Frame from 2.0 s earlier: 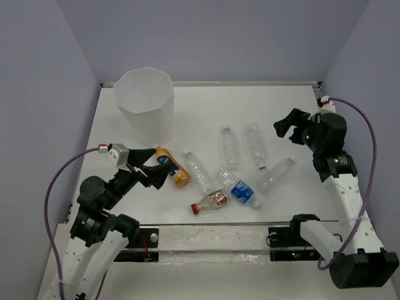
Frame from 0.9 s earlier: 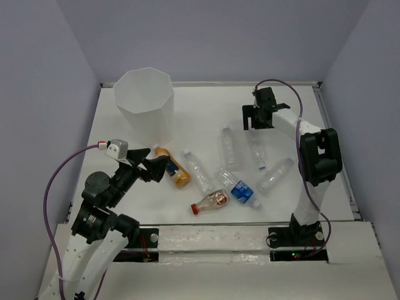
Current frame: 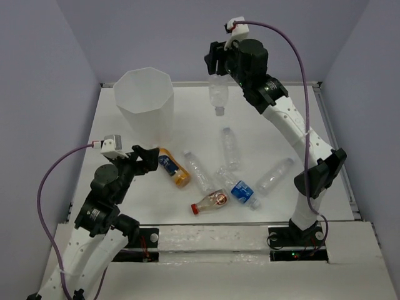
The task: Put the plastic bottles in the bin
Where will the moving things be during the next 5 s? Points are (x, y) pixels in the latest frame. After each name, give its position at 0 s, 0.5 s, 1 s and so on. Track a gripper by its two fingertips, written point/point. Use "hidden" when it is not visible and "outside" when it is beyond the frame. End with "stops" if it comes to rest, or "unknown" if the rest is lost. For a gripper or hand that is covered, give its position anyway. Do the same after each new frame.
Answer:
clear plastic bottle: (217, 86) (174, 47) hidden hidden hidden hidden hidden hidden hidden hidden (144, 119)
orange bottle: (172, 166) (172, 166) (172, 166) (172, 166) (171, 166) (170, 166) (149, 141) (137, 82) hidden (154, 96) (154, 96)
robot's left gripper: (139, 151)/(158, 148) (146, 158)/(165, 151) (154, 164)/(170, 153) (155, 165)/(171, 154) (153, 161)/(168, 151) (154, 158)/(165, 151) (130, 130)/(143, 122) (100, 60)/(118, 50) (102, 60)/(123, 51) (112, 49)/(139, 38) (129, 125)/(152, 120)
robot's right gripper: (208, 54)/(222, 50) (165, 21)/(179, 16) (142, 62)/(159, 50) (185, 94)/(200, 78) (199, 146)/(210, 134) (198, 147)/(210, 137) (194, 150)/(207, 142) (190, 156)/(204, 148) (187, 156)/(201, 147) (181, 160)/(197, 151) (185, 167)/(196, 160)

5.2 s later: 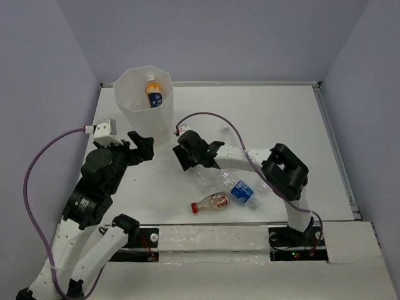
clear plastic bottle: (198, 171) (179, 123) (145, 73) (144, 86) (136, 97) (136, 97) (136, 97) (136, 97) (136, 97) hidden hidden
clear plastic bottle: (229, 149) (229, 149) (229, 149) (229, 149) (230, 149) (229, 149) (226, 147) (222, 138) (209, 98) (135, 55) (128, 82)
clear plastic bottle: (275, 176) (275, 176) (275, 176) (275, 176) (275, 176) (275, 176) (275, 176) (275, 175) (275, 173) (275, 165) (273, 152)
robot's left gripper: (130, 141)/(152, 138) (127, 153)/(148, 149) (129, 151)/(149, 148) (132, 150)/(153, 147) (161, 146)/(179, 143) (208, 138)/(227, 136) (217, 142)/(235, 141) (219, 136)/(233, 136) (218, 77)/(234, 76) (115, 53)/(132, 44) (110, 87)/(130, 79)
robot's right gripper: (183, 163)/(193, 156) (159, 97)/(172, 89) (125, 65)/(139, 55) (134, 74)/(153, 63) (182, 85)/(202, 76) (259, 144)/(279, 150) (283, 149)/(302, 161) (282, 158)/(298, 172) (277, 156)/(287, 165) (286, 141)/(294, 150) (283, 131)/(292, 138)

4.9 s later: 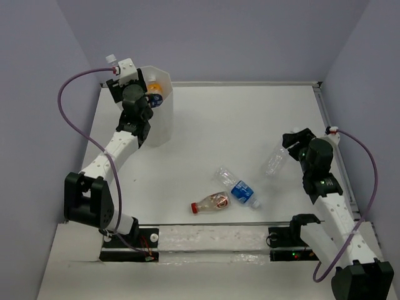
clear plastic bottle: hidden hidden (139, 99) (139, 99) (140, 101) (142, 106) (145, 109) stops
clear plastic bottle: (128, 82) hidden (129, 97) (129, 97) (126, 95) (125, 93) (128, 94) stops
clear plastic bottle: (279, 154) (251, 144) (204, 98) (165, 69) (148, 78) (151, 92) (158, 95) stops
robot's left gripper: (113, 82)/(129, 76) (106, 72)/(129, 62) (100, 68)/(124, 56) (113, 144)/(133, 135) (108, 150)/(128, 140) (108, 150)/(129, 140) (123, 146)/(143, 139) (162, 153)/(179, 152) (200, 176)/(218, 175) (213, 179)/(230, 174) (219, 177)/(236, 172)
robot's right gripper: (286, 134)/(295, 142) (250, 122)/(260, 125) (193, 79)/(206, 75) (148, 43)/(162, 37) (133, 76)/(145, 69) (133, 85)/(150, 76) (140, 71)/(160, 59) (212, 150)/(225, 143) (238, 172)/(256, 170) (241, 178)/(259, 176) (238, 187)/(255, 185)

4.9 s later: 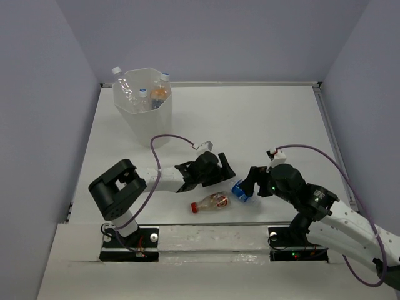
blue-label bottle: (237, 186) (236, 181) (240, 160) (235, 121) (172, 84) (113, 85) (129, 77) (136, 77) (143, 80) stops
red-capped bottle: (211, 202) (211, 202) (211, 202) (211, 202) (210, 201) (209, 199) (212, 195) (212, 188) (209, 173) (182, 126) (148, 90)
robot's left gripper: (218, 179)/(235, 174) (224, 170)/(235, 166) (227, 147)/(238, 143) (219, 108)/(231, 104) (150, 74)/(164, 66) (86, 78)/(102, 66) (106, 66)/(122, 57) (119, 70)/(134, 64) (119, 52)/(144, 44) (112, 44)/(139, 34) (95, 137)/(115, 125)
robot's right gripper: (239, 184)/(257, 182) (233, 199)/(248, 199) (223, 205)/(237, 206) (217, 206)/(231, 211) (212, 196)/(224, 202) (215, 193)/(221, 196) (218, 188)/(225, 190) (220, 188)/(226, 189) (214, 168)/(221, 167) (192, 128)/(201, 126) (144, 75)/(155, 69)

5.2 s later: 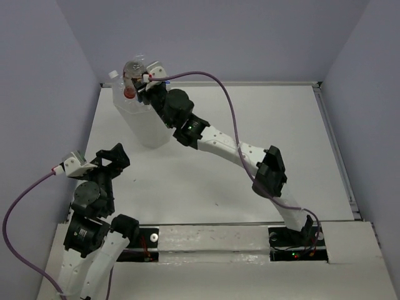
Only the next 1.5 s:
clear plastic bottle: (126, 97) (119, 97) (118, 99) (118, 100)
clear plastic bottle: (159, 101) hidden hidden (149, 110)
blue-label bottle: (144, 82) (139, 92) (137, 94) (138, 96)
red-capped bottle: (132, 79) (136, 93) (141, 100) (142, 101)
white translucent bin: (143, 107) (135, 106) stops
robot's right gripper: (133, 77)/(143, 72) (135, 94)/(146, 86) (135, 94)/(155, 79) (197, 110)/(218, 94)

